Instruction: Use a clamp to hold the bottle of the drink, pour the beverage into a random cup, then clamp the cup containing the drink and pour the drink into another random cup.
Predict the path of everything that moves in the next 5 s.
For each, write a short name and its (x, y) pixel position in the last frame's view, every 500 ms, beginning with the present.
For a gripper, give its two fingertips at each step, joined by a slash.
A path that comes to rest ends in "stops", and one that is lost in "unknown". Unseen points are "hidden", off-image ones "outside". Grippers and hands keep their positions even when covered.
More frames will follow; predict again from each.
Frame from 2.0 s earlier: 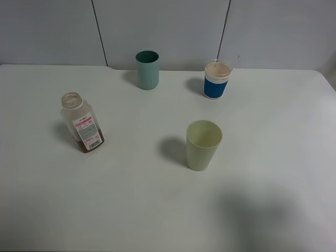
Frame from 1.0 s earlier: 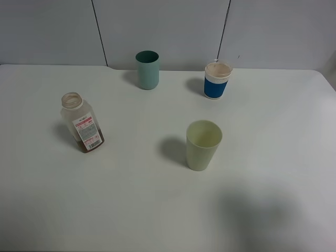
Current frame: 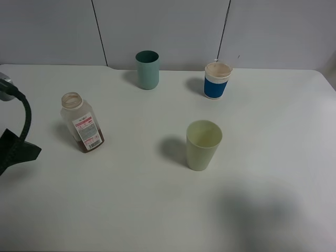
clear plastic drink bottle: (83, 123) (83, 123) (83, 123) (84, 124) (85, 124) (86, 124) (89, 124) (78, 110) (78, 92) (79, 77) (95, 79)
left gripper: (41, 149)/(3, 126) (66, 149)/(27, 125) (76, 147)/(37, 125) (87, 144)/(49, 123) (100, 141)/(62, 120) (113, 137)/(76, 118) (104, 132)/(80, 121) (93, 117)/(70, 108) (94, 102)/(69, 90) (93, 91)/(68, 74) (106, 95)/(85, 74)

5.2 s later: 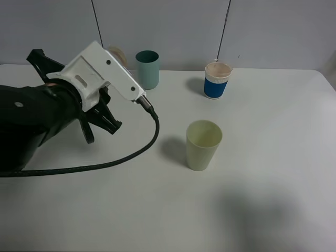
clear plastic drink bottle: (100, 80) (144, 85) (158, 97) (165, 105) (166, 103) (166, 100) (167, 97) (168, 96) stops
left gripper: (110, 96)/(90, 74) (151, 101)/(136, 74) (161, 113)/(153, 84) (165, 120)/(163, 91) (164, 117)/(165, 90) (163, 115)/(168, 88) (163, 112)/(170, 86) (163, 110)/(173, 87) (163, 110)/(175, 87) stops

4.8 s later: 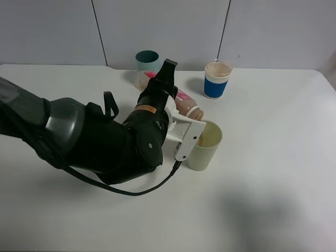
clear plastic drink bottle: (168, 95) (169, 94) (171, 90) (173, 87) (176, 84) (179, 82) (184, 77) (185, 79) (182, 93) (161, 78) (125, 53)
left gripper: (162, 109)/(176, 88) (162, 107)/(178, 86) (163, 103)/(180, 83) (165, 99)/(184, 82) (166, 96)/(187, 80) (168, 93)/(190, 78) (172, 88)/(195, 76) (174, 91)/(194, 76) (176, 107)/(184, 81) (166, 94)/(152, 68) (140, 69)/(113, 52)

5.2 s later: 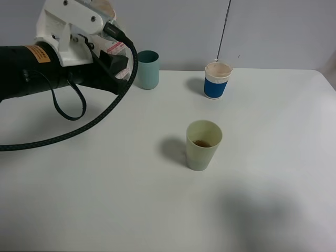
clear plastic drink bottle: (109, 45) (85, 72) (69, 79) (67, 82) (82, 94) (88, 105) (92, 109) stops
left gripper: (128, 60)/(98, 47) (101, 83)/(75, 71) (86, 88)/(59, 77) (84, 90)/(58, 80) (99, 101)/(74, 92) (103, 110)/(80, 102) (106, 114)/(84, 106) (106, 114)/(84, 106) (101, 115)/(73, 106) (96, 115)/(62, 107) (83, 110)/(45, 102)

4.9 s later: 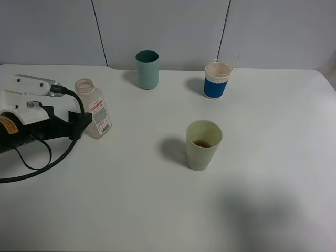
left gripper: (92, 115)/(54, 107) (55, 93)/(17, 86) outside outside outside outside outside outside outside outside outside

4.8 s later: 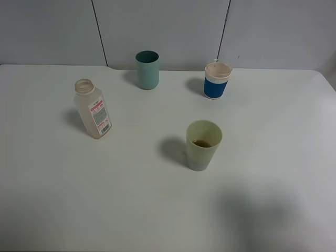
right gripper: outside outside outside outside (254, 98)/(301, 70) (231, 131)/(274, 104) (234, 161)/(275, 133) (226, 171)/(263, 142) (214, 171)/(248, 141) (202, 171)/(232, 140) (192, 171)/(222, 139)

